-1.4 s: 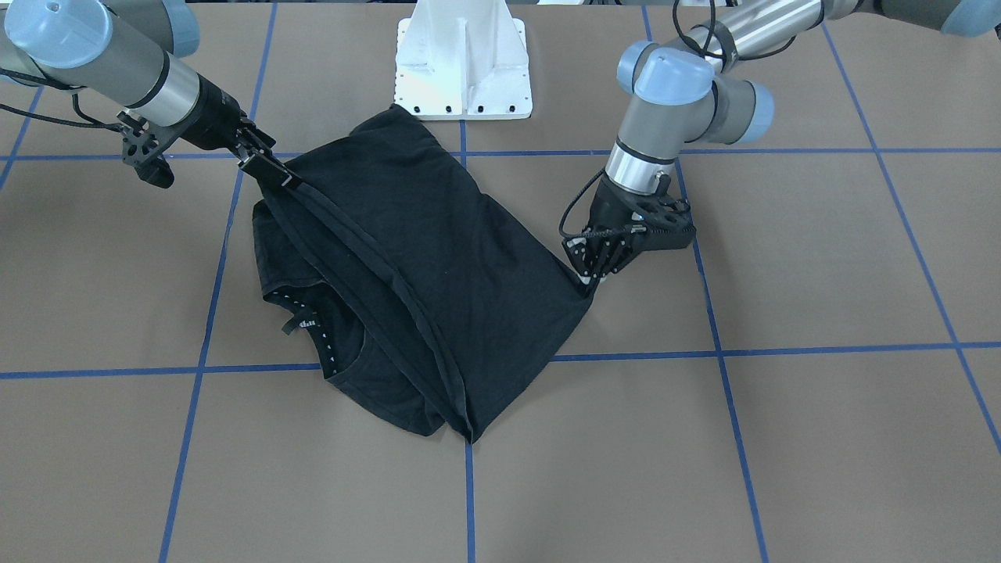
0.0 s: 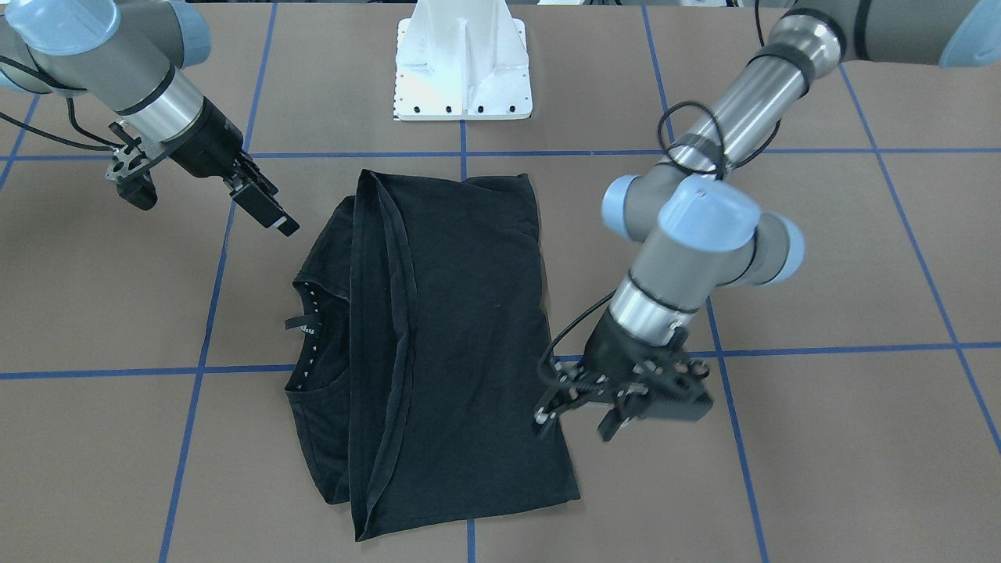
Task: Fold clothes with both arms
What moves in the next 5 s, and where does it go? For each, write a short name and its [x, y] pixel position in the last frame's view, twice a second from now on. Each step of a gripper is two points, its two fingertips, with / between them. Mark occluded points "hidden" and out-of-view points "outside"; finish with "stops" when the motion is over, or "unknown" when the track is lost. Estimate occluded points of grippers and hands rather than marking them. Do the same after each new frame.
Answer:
black T-shirt: [433, 352] [433, 352] [433, 352] [433, 352] [433, 352] [432, 350] [429, 344] [425, 338] stops
robot's left gripper: [592, 443]/[537, 439] [679, 326]/[628, 314] [712, 280]/[665, 268] [724, 277]/[677, 267] stops
robot's right gripper: [295, 229]/[275, 196] [355, 212]/[325, 190] [389, 189]/[349, 191] [398, 192]/[371, 199] [396, 197]/[380, 202] [390, 200]/[386, 201] [387, 198]/[386, 198] [335, 180]/[335, 180] [343, 172]/[329, 174] [365, 182]/[312, 188] [386, 235]/[331, 240]

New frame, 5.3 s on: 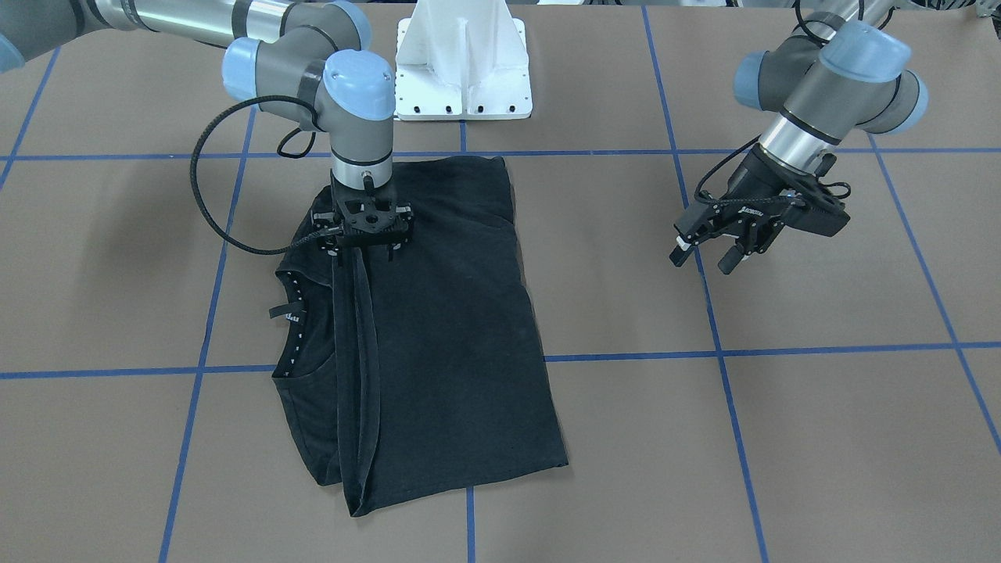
robot's left gripper: [720, 272]/[675, 264] [720, 273]/[675, 265] [720, 274]/[676, 266] [719, 274]/[674, 266] [716, 273]/[672, 266] [715, 271]/[671, 264] [710, 265]/[666, 257] [709, 266]/[664, 255] stops
robot's right gripper: [389, 256]/[340, 261] [371, 271]/[348, 274] [355, 277]/[355, 277] [335, 270]/[335, 270] [327, 269]/[326, 269] [346, 258]/[297, 260] [337, 229]/[287, 209] [333, 224]/[309, 193] [336, 207]/[315, 176] [342, 198]/[321, 170] [341, 199]/[321, 174]

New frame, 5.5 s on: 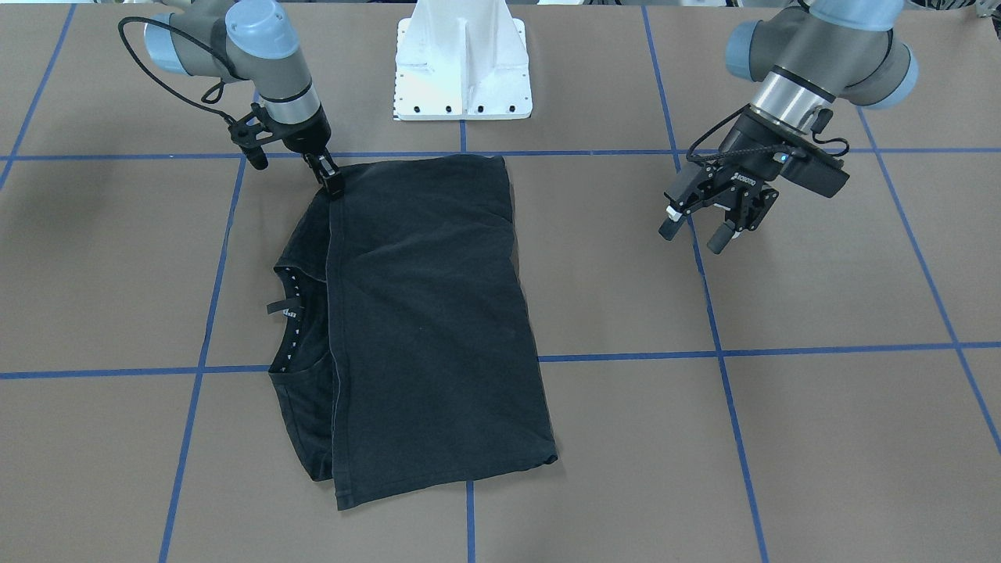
robot's left gripper: [709, 252]/[664, 238] [713, 247]/[668, 233] [712, 245]/[667, 231] [661, 218]/[624, 207] [562, 159]/[536, 155] [525, 148]/[502, 148] [523, 156]/[499, 158] [509, 160]/[485, 162] [508, 160]/[485, 163] [500, 161]/[486, 162] [484, 152]/[483, 152]
robot's right gripper: [338, 198]/[325, 182] [333, 189]/[332, 188] [335, 183]/[335, 182] [330, 177]/[330, 176] [332, 169]/[332, 169] stops

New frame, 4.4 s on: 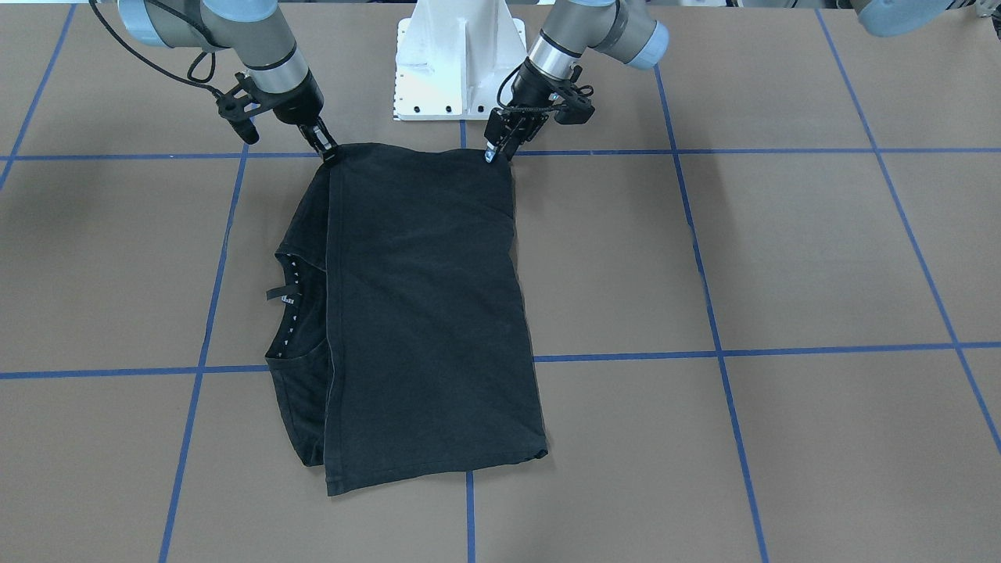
black T-shirt: [410, 317] [408, 312] [406, 307] [404, 302] [405, 332] [407, 363] [404, 366] stops
robot's left gripper: [503, 161]/[486, 162] [485, 153]/[484, 153] [478, 137]/[477, 137] [479, 143]/[478, 143] [491, 233]/[490, 233] [506, 338]/[504, 338] [551, 433]/[524, 447] [558, 429]/[513, 446] [624, 372]/[569, 369] [806, 314]/[744, 293] [974, 282]/[904, 258]
robot's right gripper: [333, 164]/[332, 164] [332, 165]/[331, 164] [326, 150]/[326, 150] [308, 158]/[308, 158] [308, 237]/[308, 236] [308, 333]/[308, 333] [317, 456]/[301, 436] [329, 486]/[288, 437] [227, 450]/[176, 417] [7, 401]/outside outside

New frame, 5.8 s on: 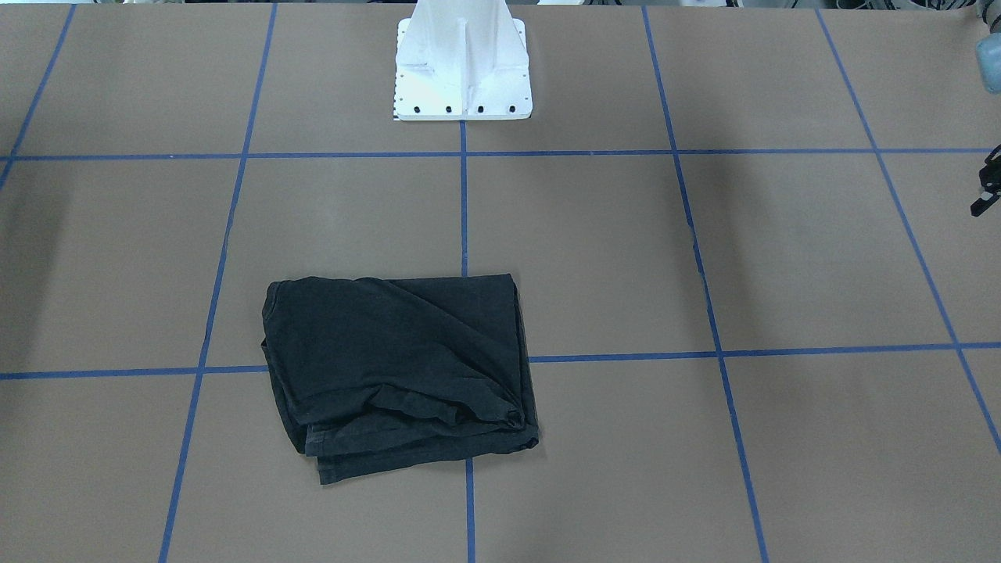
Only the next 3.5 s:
robot's left gripper: outside/[975, 215] outside/[979, 213] outside/[981, 206] outside/[981, 189] outside/[990, 222] outside/[995, 242] outside/[993, 236] outside/[991, 234]

